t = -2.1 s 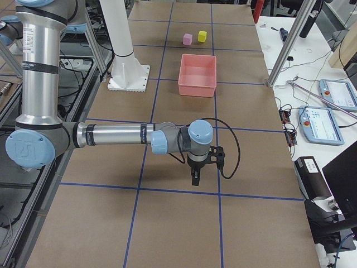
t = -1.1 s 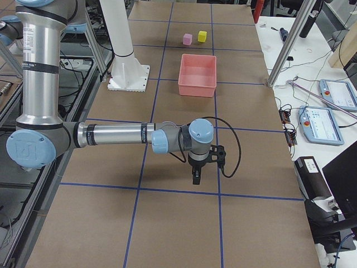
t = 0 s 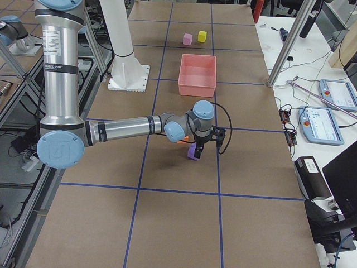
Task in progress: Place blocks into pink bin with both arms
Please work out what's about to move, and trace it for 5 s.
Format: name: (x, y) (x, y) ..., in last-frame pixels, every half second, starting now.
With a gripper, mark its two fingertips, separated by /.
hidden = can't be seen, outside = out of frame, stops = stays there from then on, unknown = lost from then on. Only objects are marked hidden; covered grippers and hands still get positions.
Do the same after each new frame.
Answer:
purple block: (195, 152) (195, 152) (195, 152) (198, 148) (207, 129) (215, 110) (207, 95) (199, 80) (196, 76) (197, 80) (197, 82)
robot's left gripper: outside outside outside outside outside (199, 2)/(198, 5) (199, 13)/(200, 16) (199, 19)/(200, 22) (195, 28)/(196, 32) (191, 34)/(190, 39) (191, 32)/(187, 38)
robot's right gripper: (203, 142)/(199, 157) (202, 142)/(196, 155) (198, 144)/(193, 157) (197, 146)/(192, 159) (201, 140)/(198, 149) (218, 103)/(215, 111) (212, 74)/(207, 81) (199, 69)/(195, 75) (196, 72)/(192, 78) (197, 70)/(191, 79) (199, 72)/(194, 82)

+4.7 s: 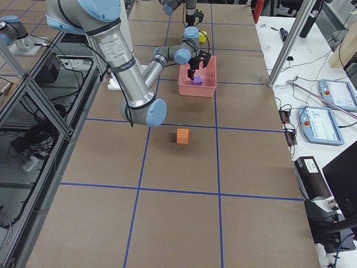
pink block: hidden hidden (187, 39) (187, 39) (189, 41) (192, 43) (195, 47) (196, 57) (197, 66) (199, 72) (201, 73)
robot's left gripper: (191, 33)/(188, 39) (190, 32)/(187, 38) (191, 34)/(188, 40) (190, 37)/(187, 43) (188, 40)/(186, 43) (192, 40)/(191, 43) (196, 48)/(197, 52) (199, 60)/(200, 64) (199, 64)/(199, 69) (199, 62)/(200, 69) (200, 61)/(201, 69)
robot's right gripper: (197, 70)/(192, 80) (201, 74)/(196, 83) (202, 75)/(198, 85) (206, 75)/(201, 85) (214, 82)/(211, 93) (217, 103)/(215, 115) (210, 116)/(209, 129) (203, 118)/(202, 131) (194, 122)/(193, 134) (187, 127)/(187, 139) (185, 128)/(184, 140)

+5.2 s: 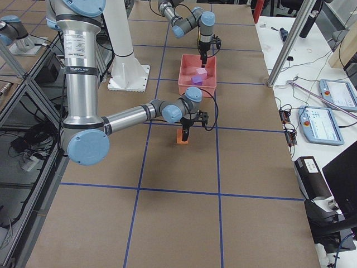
orange block: (182, 136) (182, 136) (188, 110) (195, 82) (194, 72) (190, 71) (187, 70) (187, 74) (186, 77) stops
robot's left gripper: (201, 60)/(202, 68) (208, 50)/(208, 56) (208, 27)/(206, 33) (208, 15)/(204, 21) (208, 16)/(205, 22) (209, 16)/(206, 22) (208, 20)/(206, 26) (206, 25)/(203, 32) (205, 30)/(202, 37) (204, 33)/(201, 40) (204, 37)/(202, 41)
robot's right gripper: (184, 128)/(183, 140) (183, 132)/(182, 140) (193, 110)/(192, 118) (201, 77)/(199, 84) (193, 64)/(191, 70) (191, 65)/(188, 71) (188, 66)/(185, 73) (191, 64)/(187, 74) (197, 71)/(192, 82) (200, 73)/(195, 84) (207, 83)/(203, 94)

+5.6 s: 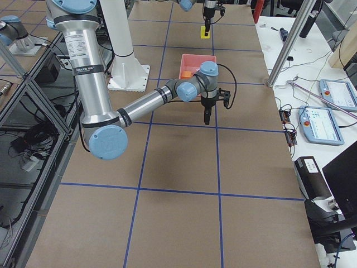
yellow block: (205, 32) (200, 45) (195, 58) (194, 64) (194, 68) stops
robot's left gripper: (205, 33)/(205, 37) (194, 45)/(195, 50) (193, 59)/(193, 64) (194, 63)/(195, 68) (195, 56)/(195, 63) (198, 34)/(197, 41) (205, 9)/(202, 15) outside outside outside outside
robot's right gripper: (209, 112)/(207, 124) (209, 121)/(207, 134) (208, 123)/(207, 136) (208, 123)/(206, 136) (208, 123)/(206, 137) (209, 128)/(209, 142) (209, 143)/(209, 160) (206, 152)/(207, 170) (203, 162)/(204, 181) (198, 167)/(199, 186) (197, 169)/(197, 188)

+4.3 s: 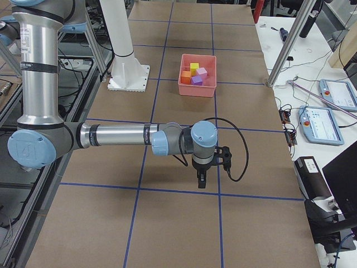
robot's right gripper: (200, 165)/(201, 184) (197, 168)/(197, 187) (197, 170)/(197, 189) stops

